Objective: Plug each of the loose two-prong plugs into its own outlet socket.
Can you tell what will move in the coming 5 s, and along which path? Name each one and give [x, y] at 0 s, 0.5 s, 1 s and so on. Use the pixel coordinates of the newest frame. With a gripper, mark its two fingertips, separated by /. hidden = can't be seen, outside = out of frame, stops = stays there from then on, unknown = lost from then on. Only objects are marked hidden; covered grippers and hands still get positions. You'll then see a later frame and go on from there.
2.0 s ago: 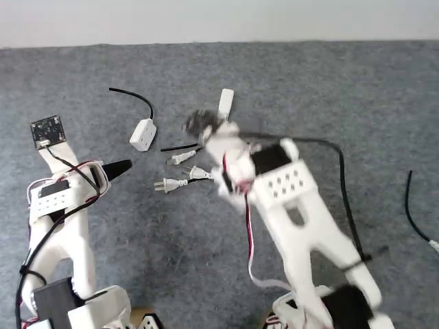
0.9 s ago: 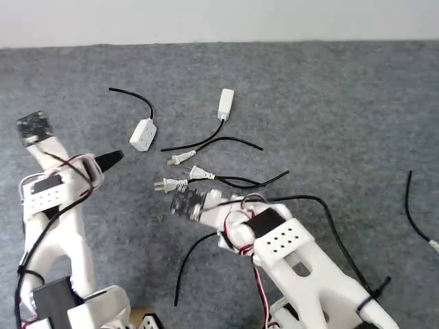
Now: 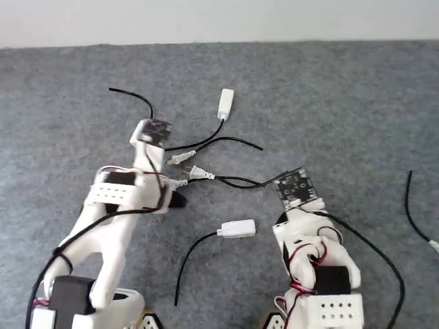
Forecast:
white outlet socket with black cord: [237, 229] [237, 229] [251, 248] [263, 264] [265, 265] [265, 265] [265, 265] [265, 265] [254, 257] [227, 236] [201, 216]
left gripper: [182, 197]/[185, 204] [198, 209]/[204, 216] [222, 241]/[228, 249] [237, 266]/[242, 273] [240, 266]/[246, 276] [242, 260]/[250, 276] [244, 255]/[254, 277] [251, 257]/[260, 281] [244, 251]/[255, 274] [218, 231]/[233, 247] [192, 212]/[210, 220]
right gripper: [280, 221]/[287, 216] [293, 220]/[300, 215] [298, 219]/[305, 215] [298, 219]/[305, 215] [301, 218]/[309, 214] [308, 216]/[316, 212] [314, 215]/[322, 212] [321, 218]/[329, 215] stops

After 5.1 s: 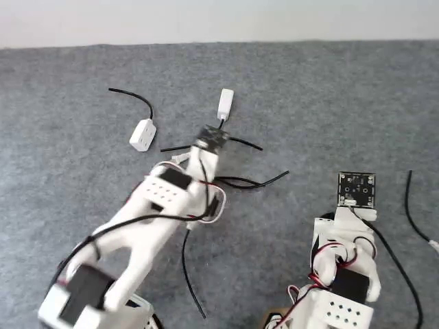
white outlet socket with black cord: [195, 212] [182, 218] [182, 218] [182, 218] [182, 218] [190, 220] [201, 223] stops
left gripper: [187, 208]/[206, 215] [174, 213]/[193, 219] [165, 207]/[187, 212] [155, 202]/[182, 204] [158, 206]/[168, 208] [181, 216]/[195, 220] [191, 223]/[211, 230] [191, 223]/[211, 230] [184, 215]/[206, 222] [169, 193]/[184, 196] [141, 187]/[151, 187]
right gripper: [322, 217]/[330, 215] [322, 217]/[330, 215] [322, 216]/[330, 214] [322, 215]/[331, 212] [320, 214]/[329, 211] [320, 214]/[329, 211] [320, 214]/[329, 211] [320, 214]/[329, 211] [320, 214]/[329, 211] [312, 214]/[320, 211] [289, 212]/[298, 208]

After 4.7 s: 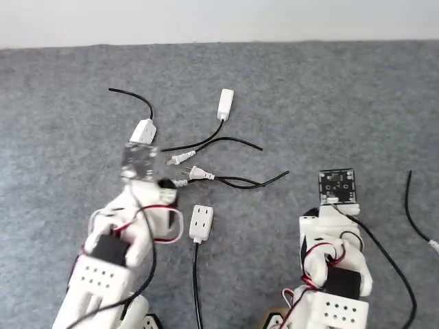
white two-prong plug with black cord: [200, 173] [200, 173] [200, 173] [200, 173] [200, 173] [201, 171] [209, 171] [243, 177] [254, 216] [257, 227] [259, 215]
left gripper: [161, 182]/[172, 183] [127, 191]/[137, 189] [93, 195]/[103, 191] [75, 204]/[84, 200] [66, 208]/[74, 202] [66, 207]/[74, 202] [66, 206]/[74, 201] [68, 203]/[76, 197] [69, 201]/[77, 196] stops
right gripper: [307, 214]/[315, 210] [276, 211]/[287, 206] [264, 199]/[277, 192] [226, 192]/[239, 178] [219, 185]/[230, 173] [220, 181]/[227, 172] [228, 179]/[232, 173] [261, 183]/[266, 177] [276, 221]/[280, 214] [279, 219]/[286, 214] [277, 185]/[288, 184]

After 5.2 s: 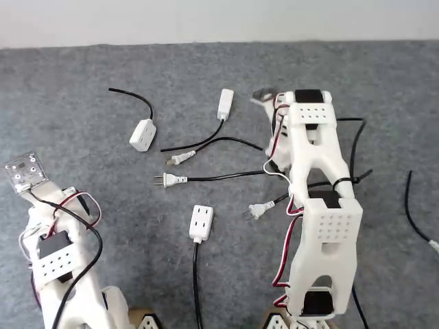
white two-prong plug with black cord: [259, 210] [259, 210] [259, 210] [259, 210] [259, 210] [259, 210] [257, 210] [244, 208] [273, 219] [286, 223] [285, 223]
right gripper: [276, 171]/[289, 171] [271, 179]/[286, 183] [266, 187]/[283, 195] [264, 192]/[280, 202] [263, 195]/[278, 206] [262, 199]/[276, 210] [262, 200]/[270, 207] [239, 200]/[248, 199] [265, 212]/[274, 208] [279, 217]/[287, 212] [277, 217]/[286, 212]

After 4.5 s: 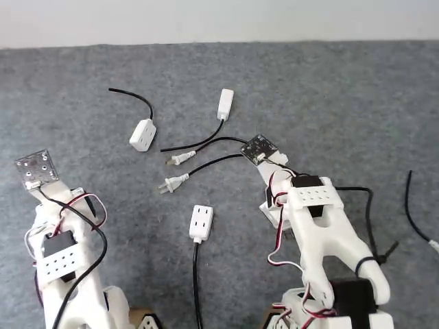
white two-prong plug with black cord: [286, 223] [285, 223] [283, 223] [283, 223] [287, 223] [291, 221] [265, 217] [226, 226] [208, 232] [201, 224] [202, 214]
left gripper: [79, 199]/[88, 195] [79, 199]/[88, 195] [79, 199]/[88, 195] [79, 199]/[88, 195] [79, 199]/[88, 195] [79, 199]/[88, 195] [92, 201]/[102, 199] [121, 210]/[131, 212] [128, 215]/[136, 219] [132, 217]/[141, 222] [131, 216]/[139, 221]
right gripper: [279, 217]/[287, 212] [277, 217]/[286, 212] [276, 217]/[284, 212] [276, 217]/[284, 212] [280, 217]/[288, 213] [285, 215]/[293, 212] [258, 213]/[266, 208] [218, 225]/[226, 218] [201, 231]/[208, 223] [195, 224]/[202, 217] [196, 212]/[204, 206]

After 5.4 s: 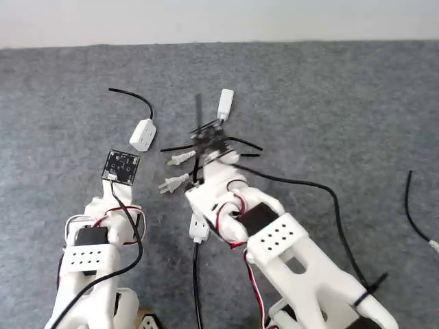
white two-prong plug with black cord: [202, 206] [196, 239] [198, 229] [203, 215] [208, 209] [206, 211] [209, 209] [208, 214] [206, 221] [205, 225] [202, 227]
left gripper: [121, 210]/[131, 212] [132, 218]/[140, 223] [140, 222]/[148, 227] [144, 219]/[152, 224] [121, 190]/[130, 191] [117, 186]/[126, 188] [117, 186]/[126, 188] [115, 187]/[124, 189] stops
right gripper: [196, 203]/[205, 199] [190, 237]/[197, 230] [192, 227]/[200, 220] [198, 212]/[206, 207] [204, 204]/[213, 201] [202, 206]/[210, 203] [205, 205]/[213, 202] [203, 210]/[212, 206] [201, 217]/[210, 212] [200, 221]/[209, 216] [195, 225]/[206, 219]

